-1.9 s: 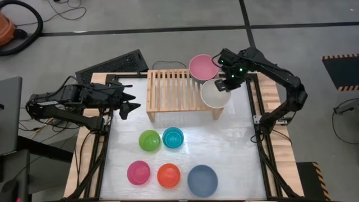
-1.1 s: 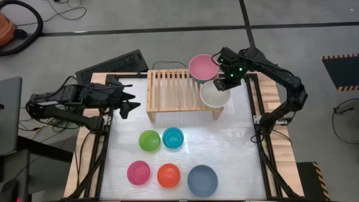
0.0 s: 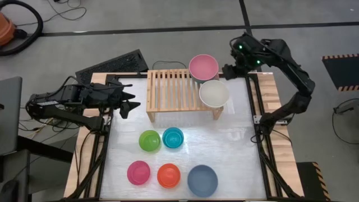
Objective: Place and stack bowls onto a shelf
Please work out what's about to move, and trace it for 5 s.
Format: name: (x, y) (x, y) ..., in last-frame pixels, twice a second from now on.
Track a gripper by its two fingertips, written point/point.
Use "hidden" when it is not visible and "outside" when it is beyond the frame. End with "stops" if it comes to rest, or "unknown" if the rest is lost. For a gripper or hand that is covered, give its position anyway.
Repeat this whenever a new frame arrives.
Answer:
large blue bowl: (203, 181) (203, 181) (203, 181) (203, 181) (203, 181) (207, 181) (210, 168) (217, 122) (221, 86) (219, 85) (217, 85)
robot's right gripper: (225, 77)/(230, 75) (229, 116)/(231, 114) (216, 156)/(223, 150) (206, 168)/(212, 160) (211, 175)/(217, 167) (215, 172)/(216, 172) (221, 161)/(221, 161) (228, 108)/(228, 108) (231, 87)/(231, 87) (228, 85)/(228, 85) (227, 85)/(227, 85)

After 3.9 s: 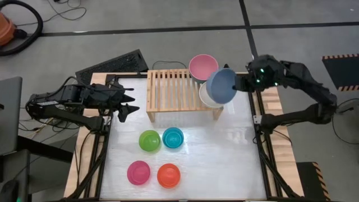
large blue bowl: (222, 86) (220, 85) (218, 85) (216, 85) (216, 88) (215, 91) stops
robot's left gripper: (135, 100)/(139, 108) (135, 100)/(139, 107) (135, 99)/(139, 107) (135, 99)/(139, 107) (135, 98)/(139, 106) (135, 98)/(139, 106) (135, 98)/(139, 106) (134, 97)/(139, 105) (134, 96)/(139, 103) (134, 113)/(138, 122) (142, 125)/(145, 132)
robot's right gripper: (232, 88)/(232, 88) (228, 85)/(229, 85) (227, 85)/(227, 85) (228, 86)/(228, 86) (228, 88)/(229, 87) (227, 88)/(231, 87) (229, 77)/(234, 76) (218, 75)/(218, 75) (219, 75)/(219, 75) (222, 82)/(223, 80) (220, 94)/(224, 90)

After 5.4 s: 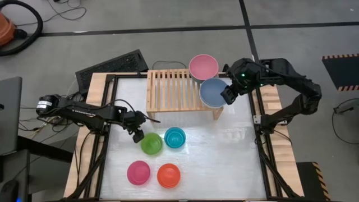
small green bowl: (151, 144) (153, 145) (154, 146) (155, 146) (153, 146) (148, 144) (147, 133) (151, 121) (154, 109) (154, 102) (152, 98)
robot's left gripper: (141, 128)/(144, 135) (140, 128)/(145, 134) (143, 135)/(146, 140) (144, 130)/(148, 136) (145, 136)/(149, 142) (147, 140)/(148, 140) (141, 126)/(141, 126) (140, 110)/(140, 110) (148, 102)/(148, 102) (147, 94)/(147, 94) (144, 90)/(144, 90)
robot's right gripper: (220, 95)/(224, 92) (222, 95)/(225, 92) (222, 97)/(226, 93) (222, 97)/(226, 93) (222, 97)/(226, 93) (217, 96)/(220, 93) (196, 106)/(198, 102) (171, 107)/(175, 102) (165, 99)/(169, 94) (164, 98)/(168, 93) (162, 96)/(168, 88)

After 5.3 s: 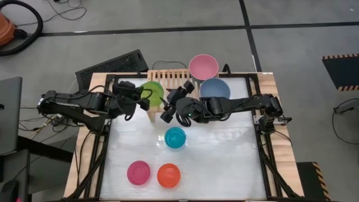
small green bowl: (151, 94) (153, 93) (156, 91) (158, 88) (159, 86) (161, 83) (159, 85) stops
robot's left gripper: (143, 87)/(143, 87) (145, 87)/(145, 87) (147, 86)/(147, 86) (146, 84)/(152, 88) (132, 75)/(138, 80) (129, 74)/(137, 79) (130, 75)/(138, 80) (130, 75)/(138, 80) (132, 81)/(139, 88) (146, 95)/(147, 95) (155, 100)/(155, 100)
robot's right gripper: (161, 96)/(167, 88) (161, 88)/(167, 82) (164, 85)/(164, 85) (162, 88)/(163, 87) (168, 65)/(168, 65) (167, 76)/(167, 76) (161, 83)/(161, 83) (163, 80)/(164, 79) (161, 72)/(165, 68) (181, 56)/(183, 55) (195, 54)/(196, 53)

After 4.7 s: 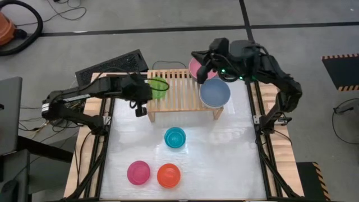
small green bowl: (156, 88) (157, 84) (157, 79) (157, 79) (157, 82) (157, 84) (158, 81) (159, 79) (160, 77) stops
small teal bowl: (175, 137) (175, 137) (175, 137) (175, 137) (175, 137) (175, 137) (175, 137) (175, 137) (175, 137) (175, 136) (172, 130)
robot's left gripper: (152, 98)/(152, 98) (156, 96)/(156, 96) (156, 93)/(156, 93) (155, 114)/(154, 118) (157, 124)/(156, 132) (155, 129)/(154, 138) (157, 114)/(157, 124) (161, 122)/(159, 131) (170, 136)/(165, 145) (172, 139)/(167, 145) (169, 142)/(169, 142)
robot's right gripper: (191, 53)/(192, 52) (196, 54)/(197, 54) (197, 54)/(197, 54) (198, 59)/(199, 58) (199, 72)/(200, 71) (199, 80)/(199, 80) (199, 84)/(200, 83) (200, 84)/(201, 84) (200, 86)/(201, 85) (203, 88)/(203, 87) (203, 91)/(203, 90)

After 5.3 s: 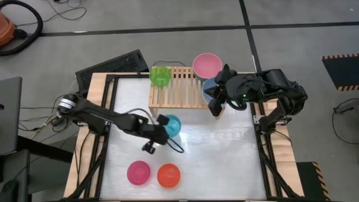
small teal bowl: (170, 126) (157, 104) (152, 94) (153, 90) (157, 87) (161, 87) (163, 88) (164, 93) (167, 89) (165, 93) (164, 96)
robot's left gripper: (167, 137)/(167, 137) (159, 117)/(159, 117) (155, 105)/(155, 105) (154, 100)/(154, 100) (159, 97)/(159, 97) (161, 95)/(161, 95) (162, 97)/(162, 97) (163, 103)/(163, 107) (148, 93)/(150, 100) (121, 76)/(127, 83) (119, 75)/(125, 83)
robot's right gripper: (205, 91)/(205, 91) (172, 97)/(177, 90) (161, 94)/(167, 88) (163, 90)/(168, 84) (165, 83)/(171, 77) (170, 83)/(173, 80) (172, 84)/(173, 84) (171, 86)/(171, 86) (174, 81)/(174, 81) (170, 91)/(171, 91) (169, 90)/(169, 89)

